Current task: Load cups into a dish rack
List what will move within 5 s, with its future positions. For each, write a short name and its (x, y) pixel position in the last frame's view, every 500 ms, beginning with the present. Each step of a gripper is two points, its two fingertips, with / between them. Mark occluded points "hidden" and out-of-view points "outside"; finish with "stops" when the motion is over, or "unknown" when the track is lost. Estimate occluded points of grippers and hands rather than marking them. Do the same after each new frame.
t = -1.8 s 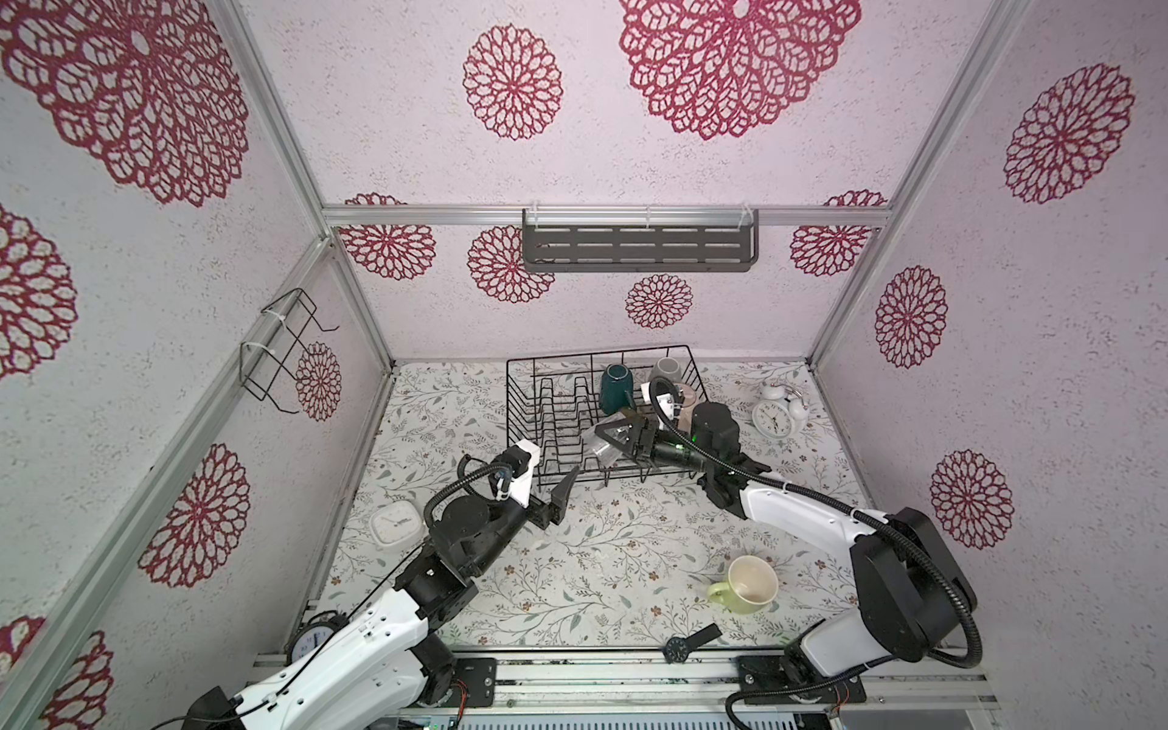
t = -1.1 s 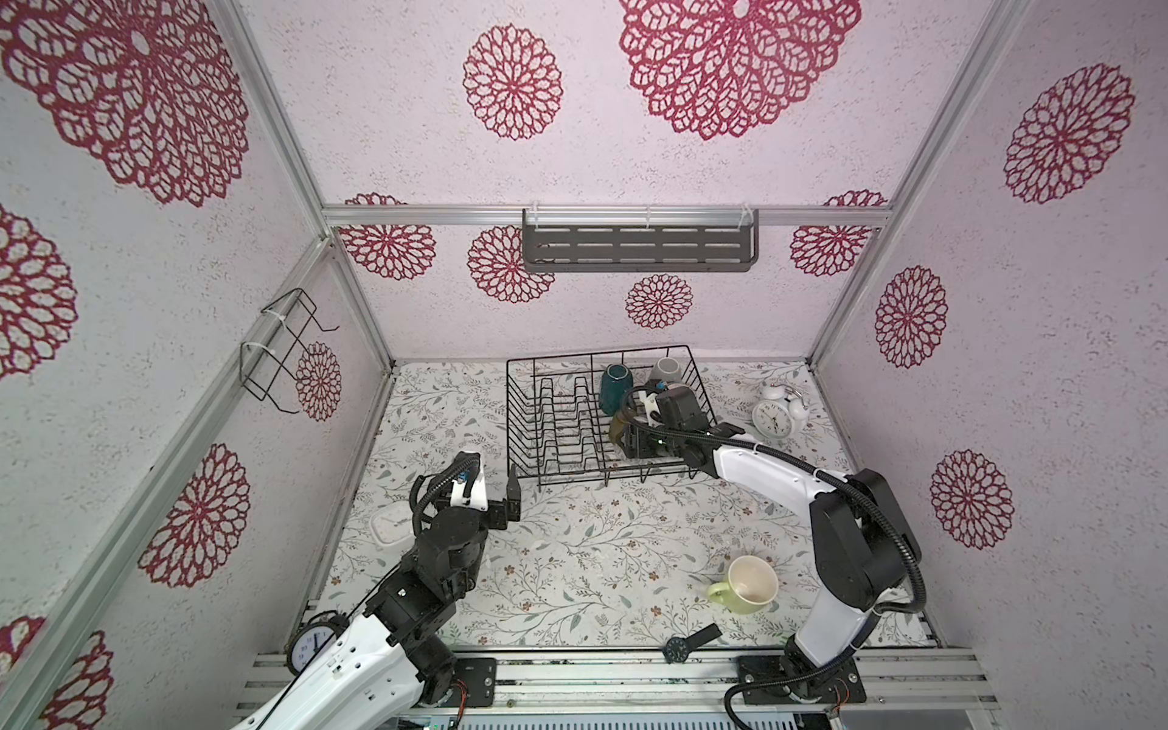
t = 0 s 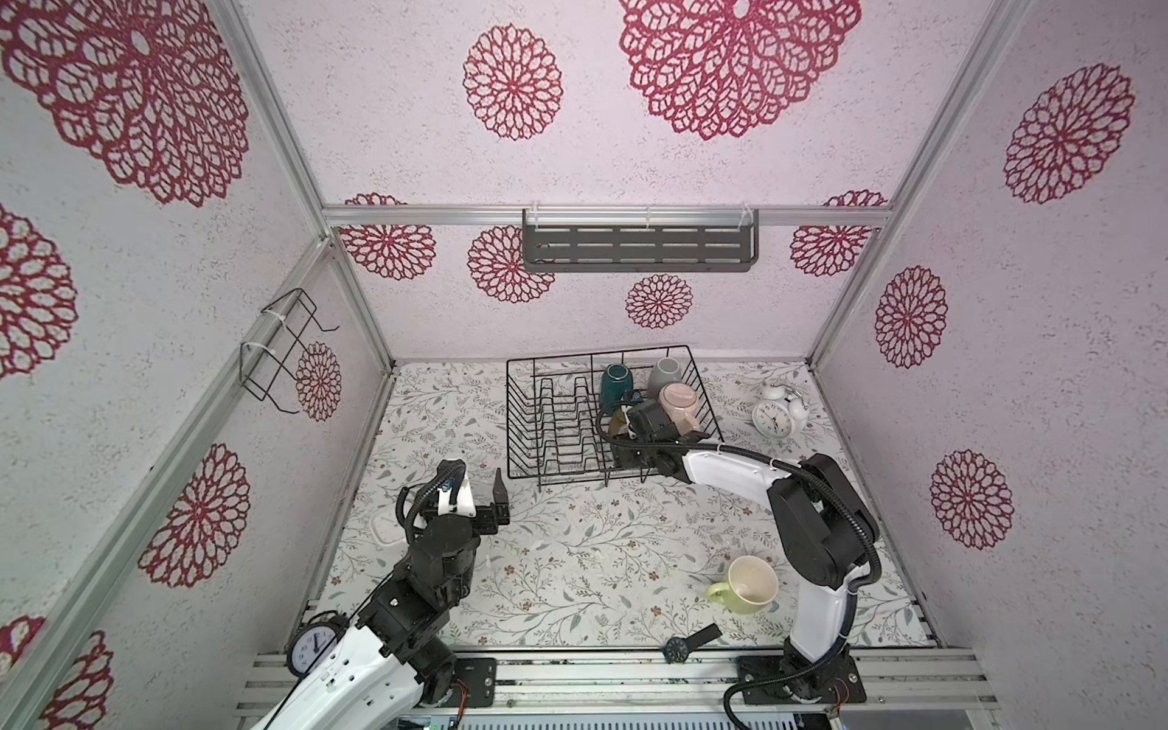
robot's left gripper: (445, 473)/(498, 472) (442, 478)/(496, 476) (444, 479)/(497, 478) (446, 479)/(498, 479) (444, 480)/(497, 479) (445, 480)/(498, 479) (445, 480)/(498, 479) (484, 470)/(535, 482) (607, 487)/(641, 528) (689, 524)/(707, 573) (703, 545)/(714, 592)
robot's right gripper: (612, 447)/(641, 440) (612, 449)/(644, 441) (610, 436)/(646, 428) (621, 458)/(655, 451) (618, 461)/(645, 455) (618, 452)/(644, 446) (616, 450)/(648, 443) (636, 446)/(675, 440) (720, 468)/(769, 474) (754, 488)/(801, 508) (755, 481)/(799, 505)

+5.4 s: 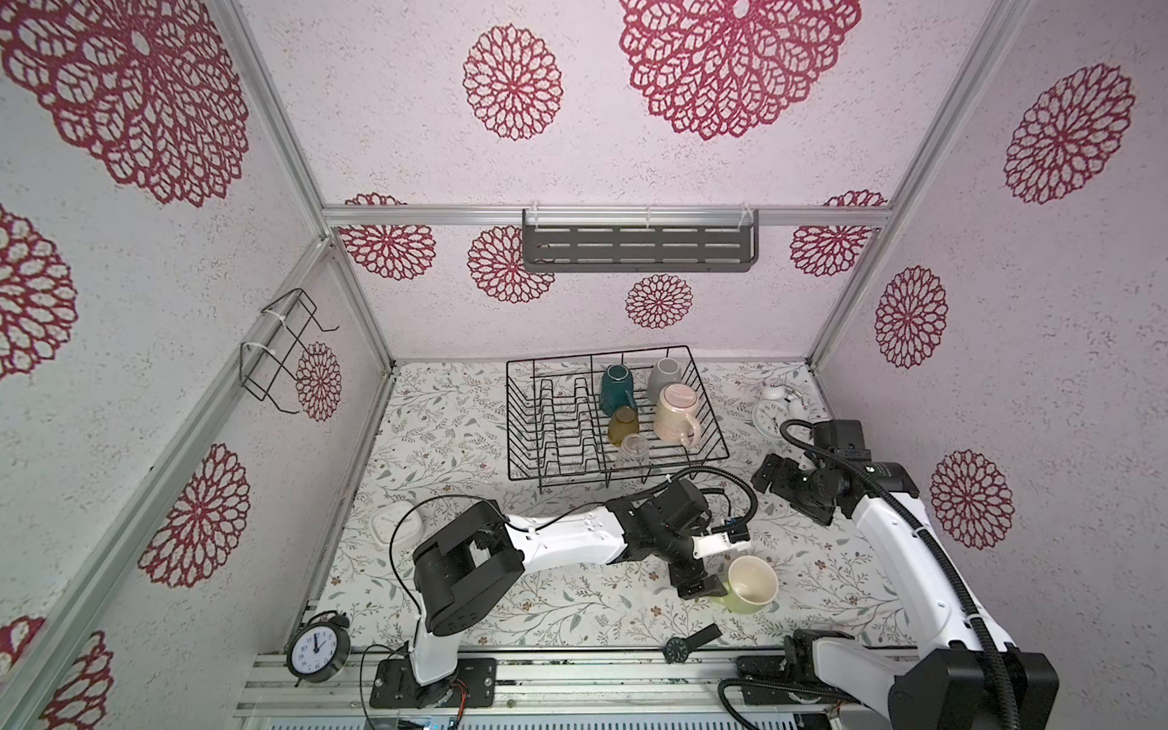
light green mug: (748, 584) (748, 584) (745, 583) (707, 566) (664, 532) (636, 473) (640, 419) (653, 405) (666, 400) (670, 396) (657, 411)
robot's left gripper: (716, 552)/(724, 595) (714, 562)/(719, 593) (712, 575)/(714, 585) (680, 563)/(682, 571) (631, 539)/(634, 546) (608, 487)/(613, 492) (613, 446)/(617, 449) (637, 431)/(640, 434) (645, 431)/(647, 433) (648, 426)/(650, 428) (620, 424)/(633, 428)
robot's right gripper: (753, 479)/(795, 503) (754, 478)/(795, 502) (757, 475)/(799, 499) (748, 467)/(787, 490) (684, 488)/(712, 498) (684, 439)/(702, 441) (669, 438)/(666, 420) (676, 419)/(662, 402) (670, 405)/(657, 390) (668, 398)/(658, 385) (649, 410)/(650, 401)

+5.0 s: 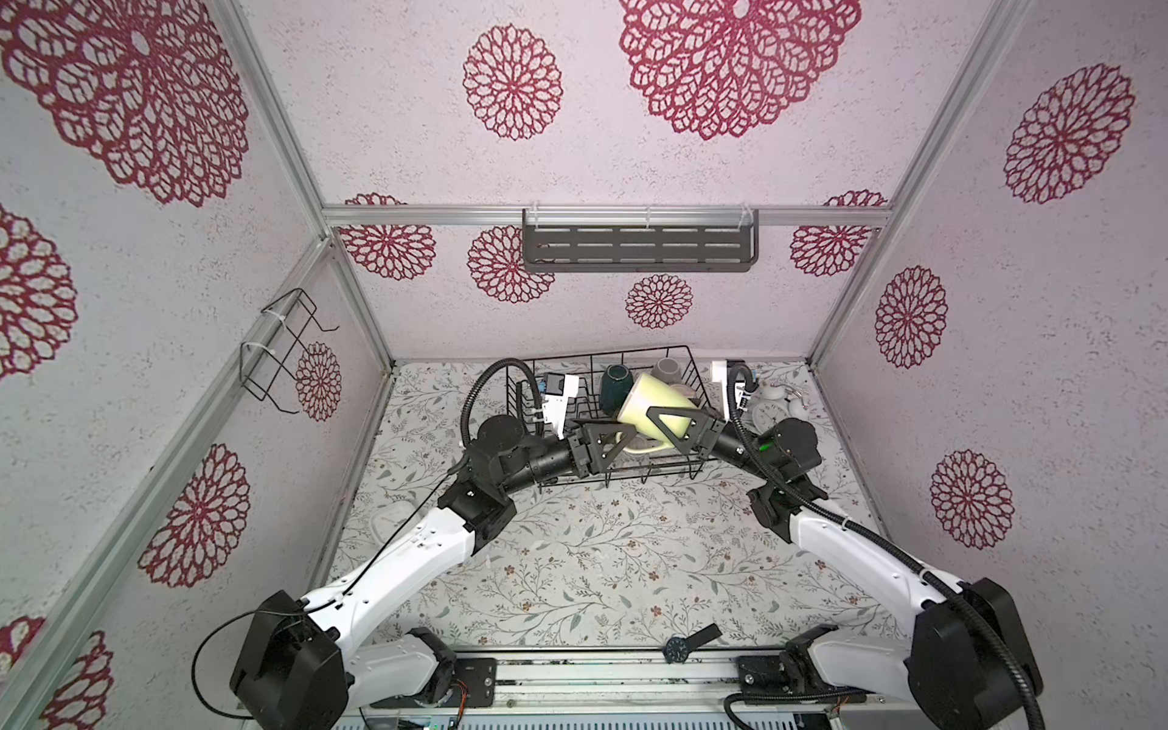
light green mug: (657, 411) (677, 416) (672, 423) (672, 431) (677, 440) stops
robot's left gripper: (619, 424)/(633, 428) (564, 424)/(595, 430) (534, 430)/(573, 436) (520, 433)/(562, 440) (513, 437)/(558, 444) (506, 440)/(552, 448) (501, 440)/(548, 449) (497, 441)/(545, 449) (495, 441)/(545, 450) (481, 444)/(533, 450) (412, 453)/(468, 439)
robot's right gripper: (649, 410)/(650, 401) (664, 412)/(690, 413) (658, 413)/(689, 402) (652, 440)/(676, 417) (664, 449)/(683, 422) (663, 460)/(678, 430) (665, 459)/(680, 429) (664, 459)/(680, 427) (665, 460)/(680, 430) (666, 459)/(686, 424) (678, 412)/(722, 382)

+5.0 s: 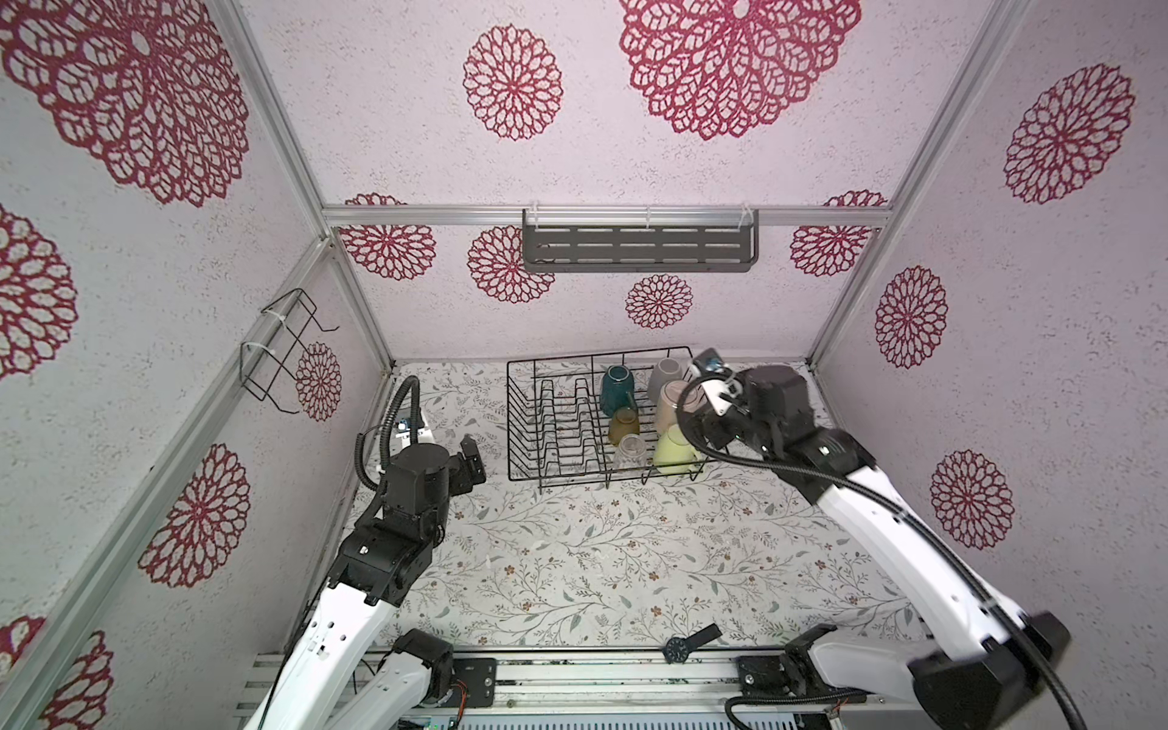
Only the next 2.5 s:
robot's left gripper: (412, 453)/(468, 439) (394, 485)/(446, 470) (399, 490)/(449, 479) (414, 461)/(461, 456) (412, 450)/(457, 444) (413, 450)/(458, 445)
robot's right gripper: (678, 412)/(722, 382) (776, 444)/(829, 458) (762, 474)/(810, 484) (765, 462)/(813, 474) stops

